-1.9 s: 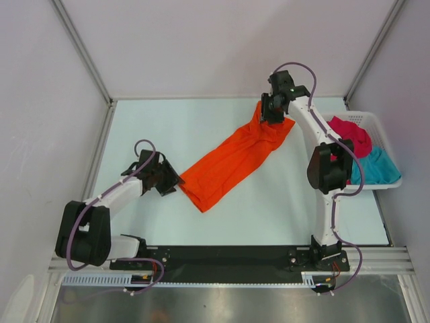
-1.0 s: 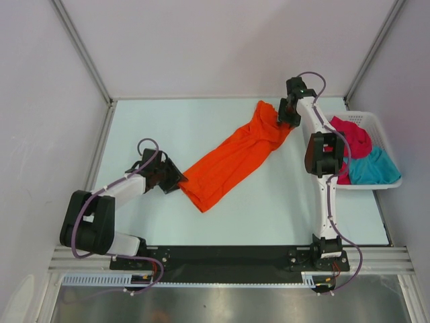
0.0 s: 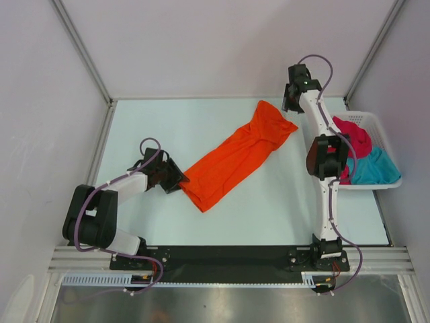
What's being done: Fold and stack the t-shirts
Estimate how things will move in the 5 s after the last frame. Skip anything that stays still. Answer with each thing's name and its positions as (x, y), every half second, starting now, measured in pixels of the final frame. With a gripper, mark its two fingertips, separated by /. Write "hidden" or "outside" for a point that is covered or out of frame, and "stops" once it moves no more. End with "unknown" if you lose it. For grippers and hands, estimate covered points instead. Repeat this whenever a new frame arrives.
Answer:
orange t-shirt: (237, 158) (237, 158) (236, 159) (236, 161) (243, 152) (248, 148) (248, 147) (247, 147) (247, 147) (248, 147) (244, 154)
robot's left gripper: (181, 187)/(189, 180) (189, 183)/(189, 183) (188, 180)/(188, 180) (189, 187)/(189, 187) (214, 150)/(214, 150) (236, 147)/(236, 147) (240, 141)/(240, 141) (225, 151)/(241, 141) (200, 160)/(217, 151) (210, 160)/(215, 157) (208, 175)/(208, 175)
robot's right gripper: (288, 110)/(298, 112) (287, 98)/(299, 99) (270, 119)/(282, 120) (266, 124)/(278, 124) (268, 126)/(280, 126) (269, 129)/(281, 129) (270, 130)/(282, 130) (270, 138)/(283, 137) (267, 154)/(279, 153) stops

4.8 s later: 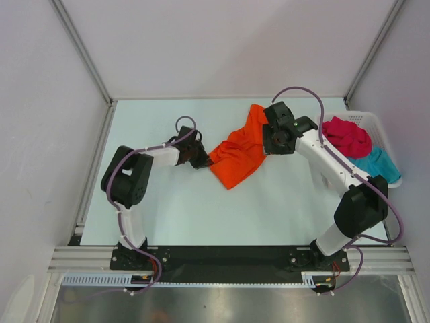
orange t-shirt: (248, 148) (237, 164) (231, 172) (232, 164) (234, 156) (234, 152) stops
robot's left gripper: (213, 164)/(213, 164) (204, 195)/(204, 195) (214, 177)/(214, 177) (238, 143)/(238, 143) (230, 130)/(230, 130) (222, 133)/(237, 123) (183, 135)/(198, 121) (178, 144)/(192, 130) (175, 144)/(188, 130) stops
robot's right gripper: (268, 153)/(280, 152) (263, 160)/(275, 159) (262, 165)/(274, 164) (264, 166)/(277, 165) (268, 166)/(281, 165) (264, 167)/(277, 165) (237, 156)/(249, 153) (220, 145)/(231, 142) (221, 146)/(232, 143) (228, 143)/(228, 143) (246, 133)/(246, 133)

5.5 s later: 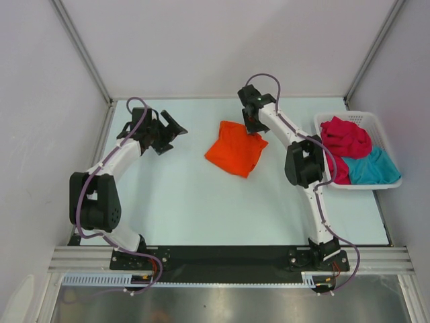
orange t-shirt: (236, 149) (236, 149) (236, 149) (238, 148) (227, 148) (198, 148) (163, 154) (135, 161) (128, 165) (127, 168) (126, 169)
robot's left gripper: (173, 146)/(186, 131) (178, 156)/(191, 142) (200, 164)/(213, 152) (216, 155)/(227, 143) (223, 152)/(223, 152) (181, 148)/(181, 148) (144, 158)/(144, 158) (118, 168)/(118, 168) (109, 178)/(113, 161) (91, 155)/(98, 135) (166, 165)/(176, 151)
robot's right gripper: (255, 134)/(264, 131) (251, 118)/(262, 115) (254, 143)/(265, 140) (259, 137)/(271, 134) (264, 135)/(277, 133) (258, 137)/(271, 134) (265, 135)/(278, 132) (265, 135)/(279, 133) (266, 140)/(279, 137) stops

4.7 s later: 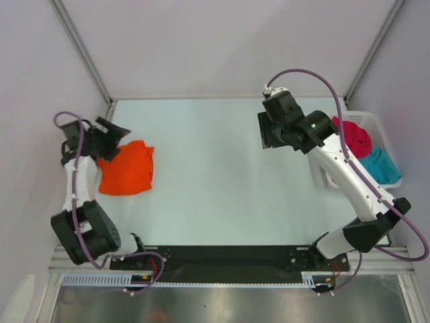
orange t-shirt: (126, 169) (126, 169) (124, 170) (116, 175) (117, 174) (117, 174) (115, 174) (113, 174) (108, 175) stops
robot's left gripper: (121, 149)/(129, 131) (168, 167)/(178, 152) (150, 172)/(164, 158) (133, 184)/(149, 171) (129, 175)/(145, 162) (143, 169)/(158, 155) (147, 167)/(163, 155) (139, 171)/(155, 159) (127, 172)/(142, 159) (169, 126)/(188, 121) (172, 121)/(191, 123)
robot's right gripper: (266, 140)/(279, 138) (269, 139)/(283, 136) (271, 140)/(284, 137) (270, 142)/(283, 140) (273, 146)/(285, 143) (277, 145)/(290, 143) (279, 147)/(291, 145) (280, 147)/(292, 145) (278, 142)/(290, 140) (263, 139)/(275, 137) (238, 145)/(249, 144)

